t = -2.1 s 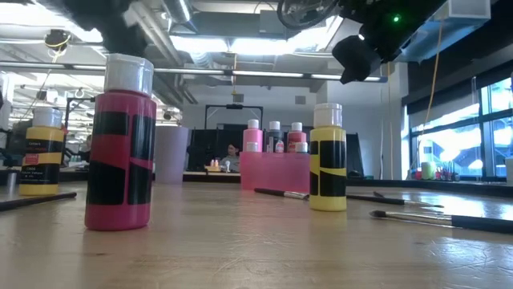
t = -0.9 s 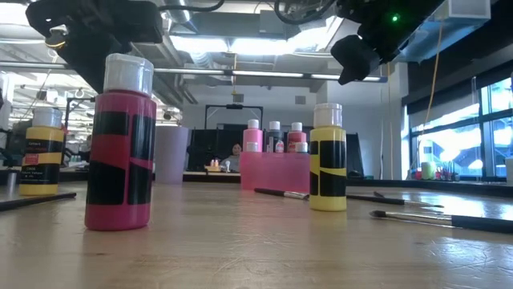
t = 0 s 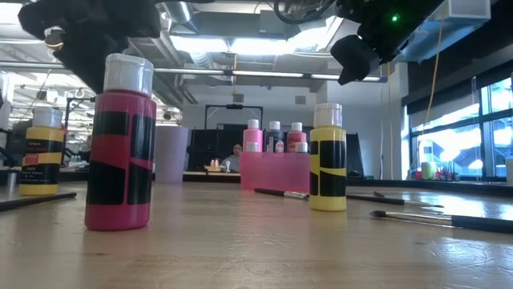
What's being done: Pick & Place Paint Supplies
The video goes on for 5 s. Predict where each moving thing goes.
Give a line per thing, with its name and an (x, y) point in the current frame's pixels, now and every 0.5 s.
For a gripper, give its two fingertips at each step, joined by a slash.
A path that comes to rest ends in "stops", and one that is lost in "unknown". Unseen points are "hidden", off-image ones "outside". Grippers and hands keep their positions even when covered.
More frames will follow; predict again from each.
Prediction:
red paint bottle: hidden hidden hidden hidden hidden hidden (163, 111) (205, 95) (245, 100) (250, 138) (252, 154)
robot's left gripper: (135, 115)/(122, 110) (137, 110)/(125, 104) (128, 120)/(117, 116) (128, 127)/(116, 123) (124, 142)/(111, 142) (124, 142)/(116, 142) (152, 114)/(146, 116) (206, 80)/(203, 83) (245, 92)/(245, 93) (252, 127)/(253, 127) (254, 140)/(255, 140)
robot's right gripper: (339, 83)/(346, 78) (339, 83)/(346, 78) (339, 83)/(346, 78) (339, 83)/(346, 78) (339, 84)/(346, 79) (339, 84)/(346, 79) (339, 84)/(346, 79) (339, 60)/(346, 55) (342, 54)/(349, 49) (349, 52)/(356, 47) (353, 54)/(360, 49)

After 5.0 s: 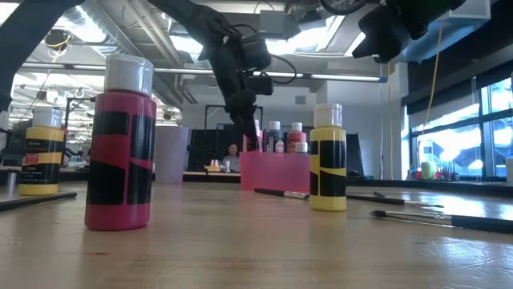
robot's left gripper: (254, 140)/(255, 140) (252, 153)/(253, 153) (251, 155)/(253, 155) (250, 156)/(252, 156) (250, 157)/(252, 157) (249, 159)/(251, 160) (249, 157)/(252, 159) (249, 156)/(252, 158) (250, 156)/(252, 158) (251, 155)/(253, 156) (255, 151)/(258, 152)

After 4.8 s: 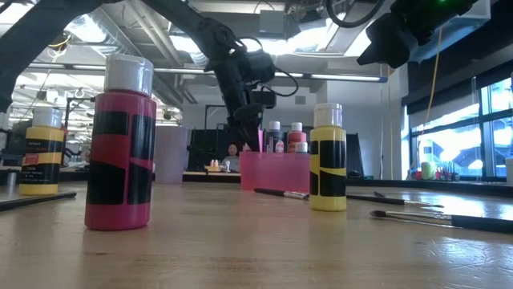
robot's left gripper: (254, 152)/(258, 152) (256, 151)/(260, 151) (261, 147)/(262, 151) (276, 135)/(276, 142) (275, 92)/(276, 90) (242, 76)/(243, 70) (237, 58)/(238, 54) (233, 68)/(233, 66) (214, 62)/(214, 58) (212, 58)/(210, 52) (214, 52)/(213, 45)
robot's right gripper: (358, 62)/(365, 56) (358, 62)/(365, 56) (358, 62)/(364, 56) (358, 62)/(365, 56) (366, 64)/(372, 58) (367, 66)/(373, 60) (387, 91)/(389, 86) (431, 113)/(435, 109) (427, 119)/(431, 115) (437, 123)/(434, 121) (423, 112)/(414, 118)

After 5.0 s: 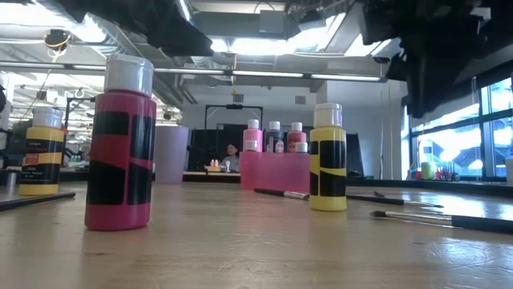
robot's left gripper: (214, 52)/(213, 45) (211, 60)/(209, 55) (214, 52)/(213, 43) (217, 45)/(216, 35) (217, 46)/(216, 34) (217, 46)/(216, 34) (217, 46)/(217, 34) (217, 46)/(216, 34) (217, 45)/(217, 33) (217, 46)/(217, 33) (216, 31)/(212, 14)
robot's right gripper: (423, 112)/(414, 118) (404, 110)/(397, 115) (397, 103)/(389, 107) (399, 96)/(391, 105) (427, 121)/(416, 129) (430, 158)/(423, 161) (432, 170)/(430, 171) (429, 198)/(427, 196) (430, 215)/(429, 211) (433, 216)/(434, 212) (435, 215)/(436, 213)

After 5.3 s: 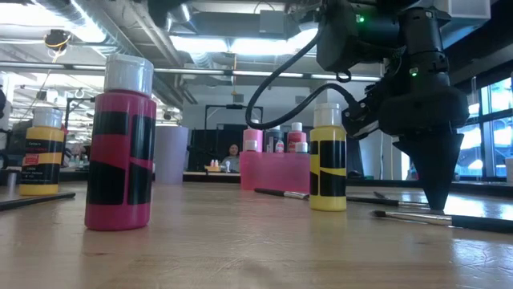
black paintbrush: (404, 202) (404, 202) (399, 164) (341, 90) (271, 7) (228, 51) (210, 25) (207, 26) (205, 24) (199, 10) (200, 14)
thin black paintbrush: (389, 202) (389, 202) (397, 194) (403, 191) stops
robot's left gripper: outside outside outside outside (165, 11)/(147, 11) outside/(178, 19) outside/(198, 25) (203, 2)/(197, 29) (203, 4)/(197, 31) (203, 6)/(196, 33) (201, 12)/(197, 27)
robot's right gripper: (433, 213)/(433, 213) (430, 212)/(430, 212) (430, 169)/(430, 169) (380, 94)/(380, 94) (300, 48)/(300, 48) (259, 60)/(259, 60) (230, 36)/(230, 36) (229, 33)/(229, 33) (228, 33)/(228, 33) (221, 17)/(221, 17) (224, 24)/(224, 24)

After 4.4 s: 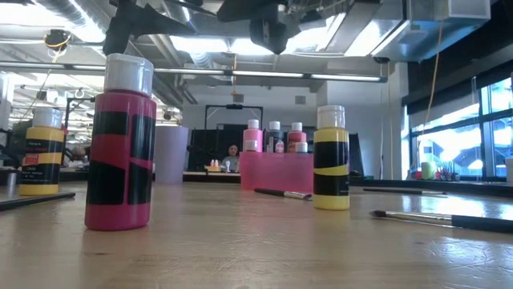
black paintbrush: (199, 10) (200, 14) (200, 18) (198, 22) (173, 16) (173, 23) (172, 30) (170, 46) (167, 73) (170, 83) (174, 93)
robot's left gripper: (203, 6)/(196, 33) (201, 10)/(197, 28) (198, 23)/(197, 27) (193, 32)/(193, 33) (185, 19)/(185, 20) (174, 19)/(174, 18) (173, 19)/(174, 18) (170, 47)/(170, 46) (174, 77)/(175, 77) (180, 92)/(180, 92) (180, 97)/(181, 97)
robot's right gripper: (221, 17)/(221, 17) (224, 24)/(224, 24) (224, 24)/(224, 24) (225, 34)/(228, 43) (248, 53)/(253, 63) (264, 68)/(268, 68) (257, 102)/(259, 98) (253, 106)/(256, 103) (245, 101)/(249, 97) stops

